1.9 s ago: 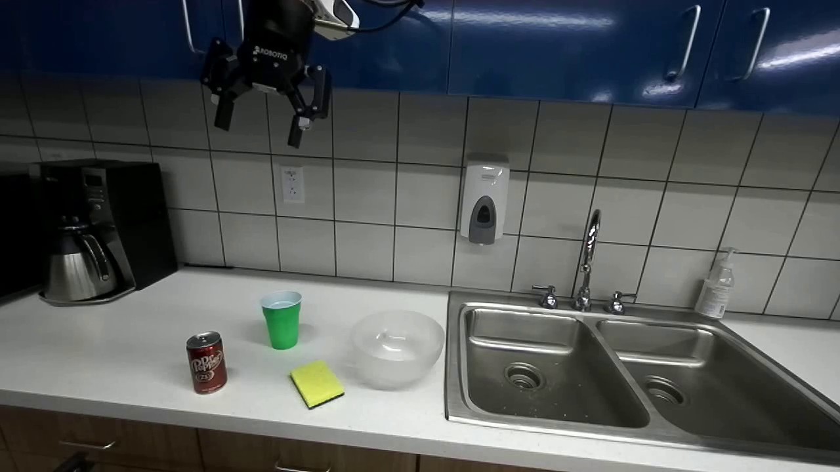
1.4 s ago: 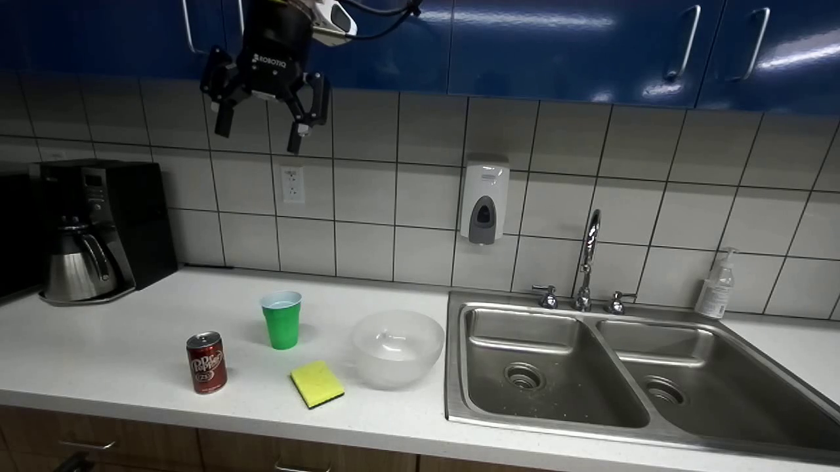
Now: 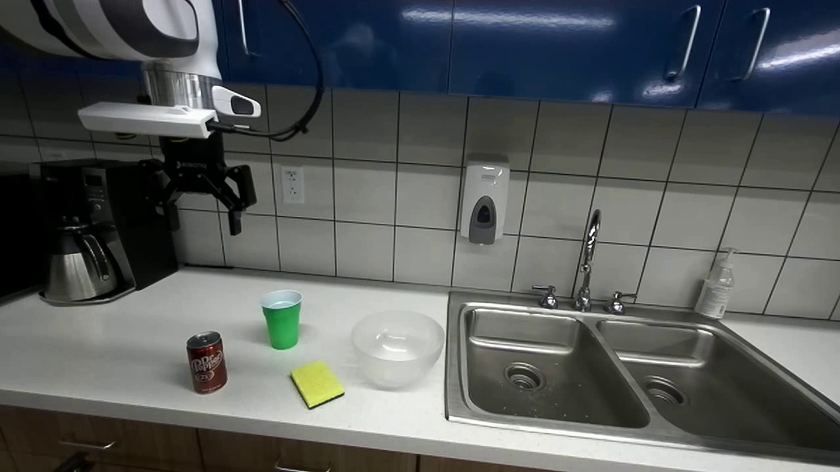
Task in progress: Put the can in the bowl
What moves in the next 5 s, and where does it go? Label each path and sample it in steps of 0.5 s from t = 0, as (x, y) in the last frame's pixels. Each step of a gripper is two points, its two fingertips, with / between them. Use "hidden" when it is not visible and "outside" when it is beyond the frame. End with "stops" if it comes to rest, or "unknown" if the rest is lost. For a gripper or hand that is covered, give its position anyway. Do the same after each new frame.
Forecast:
gripper: (236, 232)/(177, 230) (226, 255)/(170, 255) (229, 279)/(174, 282) (223, 292)/(171, 299) (221, 309)/(169, 316) (221, 325)/(168, 332) (220, 329)/(170, 335) (225, 336)/(175, 343) (226, 347)/(176, 354) (230, 354)/(181, 361) (222, 362)/(190, 367)

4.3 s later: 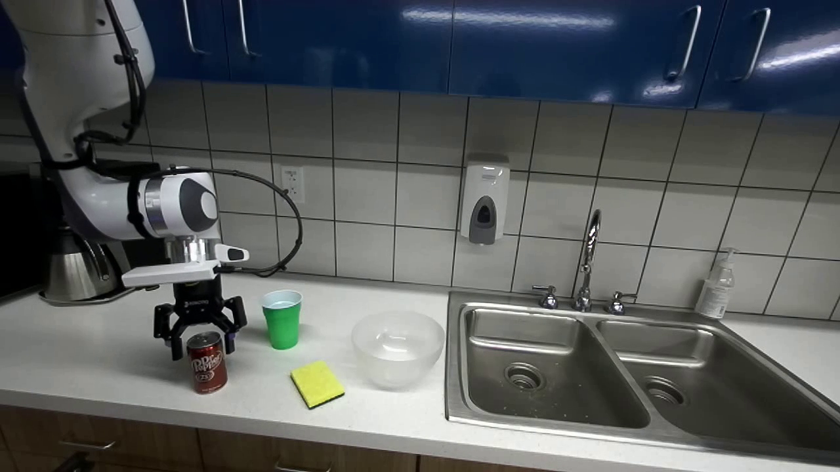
red soda can: (206, 362) (208, 362) (209, 360) (208, 351) (208, 333) (227, 317) (251, 310) (275, 311) (298, 303) (321, 293) (337, 282)
gripper: (229, 352)/(180, 359) (223, 362)/(189, 367) (222, 362)/(190, 367) (221, 352)/(189, 357) (221, 335)/(187, 340) (240, 319)/(206, 322) (264, 316)/(231, 313) (286, 320)/(254, 313) (311, 317)/(281, 307) (330, 306)/(302, 293) (344, 294)/(318, 280)

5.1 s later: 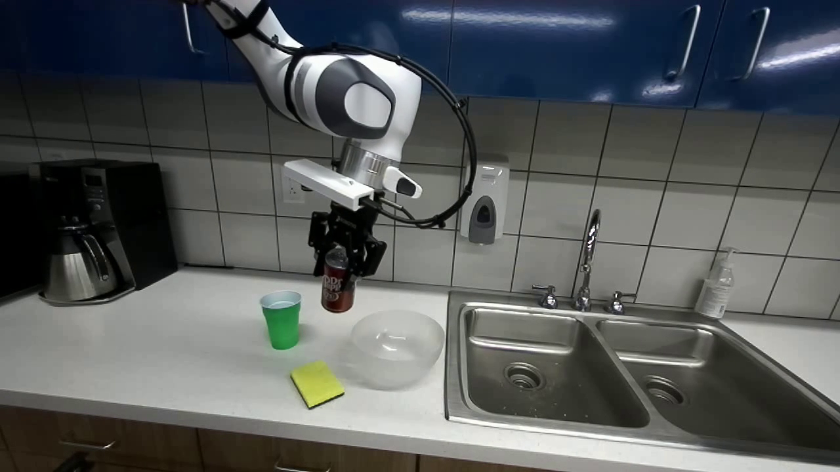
red soda can: (339, 281) (350, 275) (361, 282) (369, 292) (375, 300) (379, 314) (385, 326) (385, 334) (383, 346) (393, 351) (394, 351)
gripper: (346, 292)/(320, 278) (357, 285)/(334, 272) (367, 292)/(345, 279) (374, 301)/(353, 289) (381, 310)/(359, 297) (385, 323)/(364, 310) (391, 337)/(371, 323) (390, 343)/(370, 329) (390, 354)/(369, 340) (399, 355)/(371, 335) (403, 348)/(372, 328)

